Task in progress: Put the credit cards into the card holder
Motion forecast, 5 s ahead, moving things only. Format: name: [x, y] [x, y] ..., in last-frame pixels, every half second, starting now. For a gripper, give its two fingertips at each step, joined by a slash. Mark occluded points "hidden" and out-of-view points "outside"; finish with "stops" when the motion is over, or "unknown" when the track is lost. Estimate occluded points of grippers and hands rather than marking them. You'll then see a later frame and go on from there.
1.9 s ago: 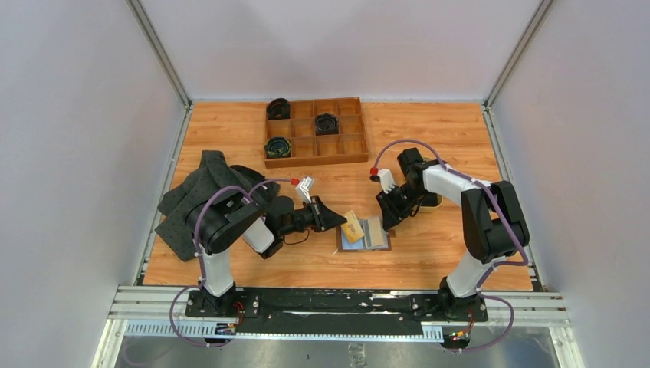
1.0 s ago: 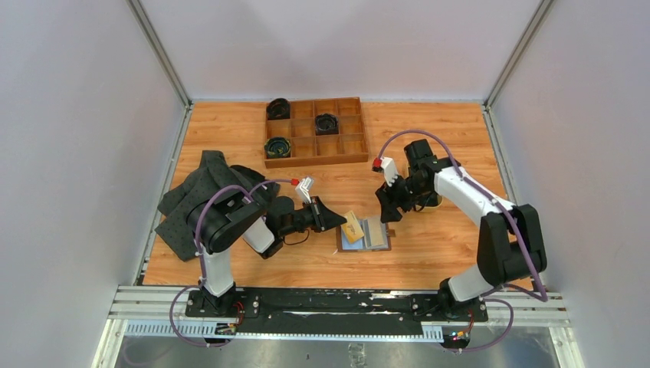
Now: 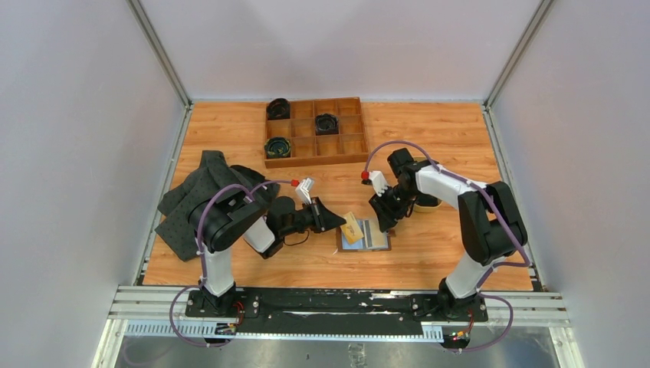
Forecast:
yellow credit card: [351, 228] [352, 225] [352, 227] [352, 227] [356, 229] [358, 230] [362, 234] [365, 236] [369, 236] [372, 236] hidden
robot's left gripper: [346, 220]/[346, 220] [347, 217]/[347, 217] [348, 219]/[348, 219] [346, 220]/[346, 220] [350, 222]/[350, 222] [354, 223]/[354, 223] [356, 227]/[356, 227] [359, 229]/[359, 229] [363, 230]/[363, 230] [364, 229]/[367, 227] [364, 229]/[368, 226]
robot's right gripper: [381, 230]/[386, 223] [381, 229]/[386, 224] [381, 229]/[385, 224] [381, 229]/[385, 224] [381, 229]/[385, 224] [381, 229]/[385, 224] [381, 229]/[385, 224] [382, 228]/[386, 223] [381, 227]/[385, 221] [380, 224]/[386, 215] [366, 247]/[365, 237]

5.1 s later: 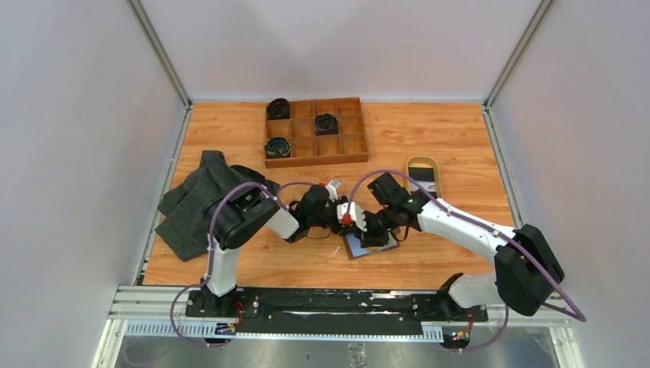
yellow credit card: hidden [379, 237] [380, 234] [380, 233] [381, 233] [381, 233] hidden hidden hidden [370, 217] [370, 217]
robot's left gripper: [364, 229]/[369, 226] [364, 229]/[369, 226] [364, 230]/[369, 227] [364, 229]/[369, 227] [359, 220]/[364, 218] [361, 232]/[362, 232] [360, 232]/[360, 232] [361, 233]/[361, 233] [361, 233]/[361, 233] [356, 223]/[359, 222] [328, 241]/[333, 241]
robot's right gripper: [361, 247]/[361, 243] [360, 242]/[360, 240] [367, 238]/[367, 237] [380, 227]/[380, 226] [369, 238]/[369, 236] [371, 241]/[371, 239] [372, 235]/[372, 233] [369, 240]/[369, 238] [373, 232]/[373, 229] [377, 222]/[385, 197] [373, 206]/[385, 192]

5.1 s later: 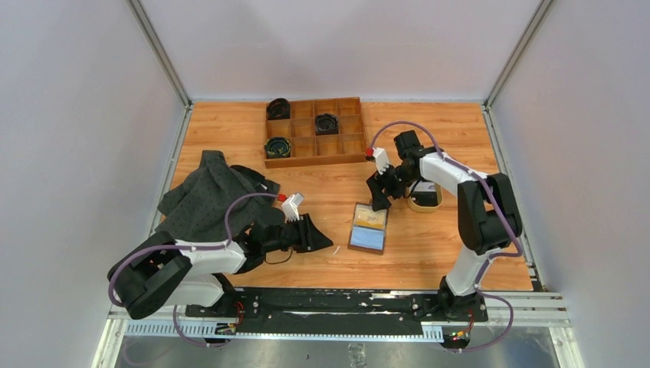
yellow credit card: [370, 217] [367, 222] [363, 230] stops
brown leather card holder: [369, 229] [362, 233] [353, 237] [353, 237] [353, 237] [353, 237] [353, 237] [354, 235] [356, 234] [354, 234] [350, 233]
robot's left gripper: [328, 243]/[333, 242] [328, 257]/[336, 256] [315, 245]/[327, 243] [309, 238]/[322, 238] [309, 242]/[322, 242] [309, 242]/[322, 242] [309, 248]/[321, 246] [316, 245]/[327, 243] [334, 232]/[343, 232] [348, 231]/[356, 231] [329, 236]/[338, 237]
robot's right gripper: [373, 209]/[384, 197] [373, 224]/[381, 217] [371, 237]/[376, 228] [381, 233]/[375, 204] [379, 226]/[372, 209] [377, 230]/[372, 220] [375, 227]/[374, 225] [373, 222]/[373, 219] [372, 216]/[373, 215] stops

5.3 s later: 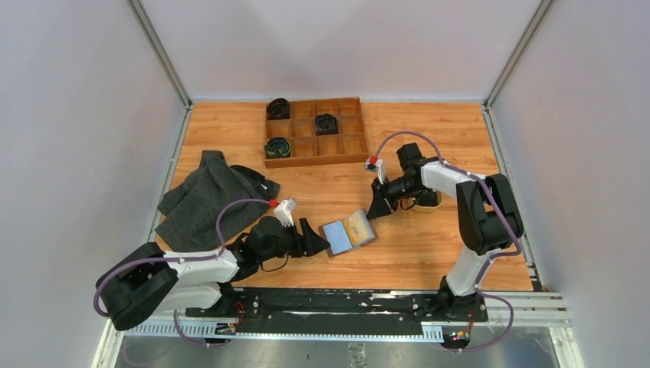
brown leather card holder: [347, 233] [347, 233] [347, 233] [350, 231] [353, 229] [358, 228] [360, 227] [365, 223] stops
robot's left gripper: [317, 244]/[329, 243] [316, 249]/[329, 246] [324, 246]/[337, 240] [329, 240]/[338, 236] [344, 235]/[350, 232] [357, 229]/[362, 226] [355, 229]/[360, 227] [358, 226]/[362, 224] [365, 216]/[370, 215] [367, 213]/[372, 212] [363, 211]/[367, 210]

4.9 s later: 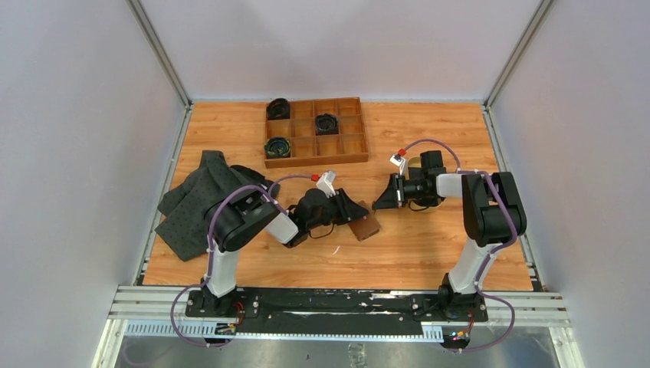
robot's left gripper: [363, 212]/[367, 210] [364, 213]/[368, 211] [362, 213]/[365, 212] [358, 204]/[364, 203] [337, 215]/[344, 215] [338, 217]/[349, 217] [342, 214]/[351, 215] [346, 214]/[352, 214] stops
robot's right gripper: [372, 206]/[373, 206] [371, 210]/[372, 209] [368, 213]/[371, 208] [377, 204]/[380, 192] [369, 214]/[375, 206] [368, 215]/[377, 205] [363, 221]/[373, 211] [363, 227]/[369, 217] [365, 231]/[368, 225] [370, 227]/[370, 227] [372, 231]/[372, 231]

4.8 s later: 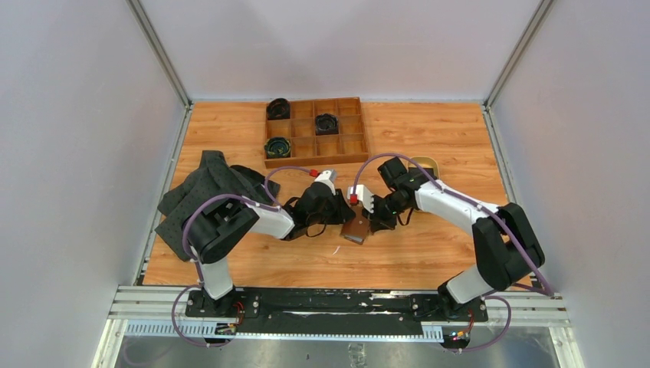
brown leather card holder: [356, 226] [358, 229] [359, 233] [359, 236] [360, 237] [360, 237] [360, 237] [360, 236] [359, 235] [354, 235] [356, 245]
robot's left gripper: [349, 214]/[354, 214] [351, 215]/[355, 215] [353, 221]/[357, 221] [348, 232]/[352, 232] [336, 238]/[343, 238] [337, 242]/[344, 242] [337, 242]/[343, 241] [337, 240]/[343, 239] [338, 228]/[345, 229] [321, 217]/[332, 218] [311, 209]/[333, 220]
robot's right gripper: [372, 230]/[372, 230] [368, 228]/[368, 228] [365, 229]/[365, 228] [364, 228]/[364, 228] [366, 224]/[360, 212] [365, 232]/[368, 221] [361, 226]/[368, 219] [365, 223]/[366, 222] [364, 216]/[364, 216] [353, 219]/[353, 219] [354, 234]/[354, 234]

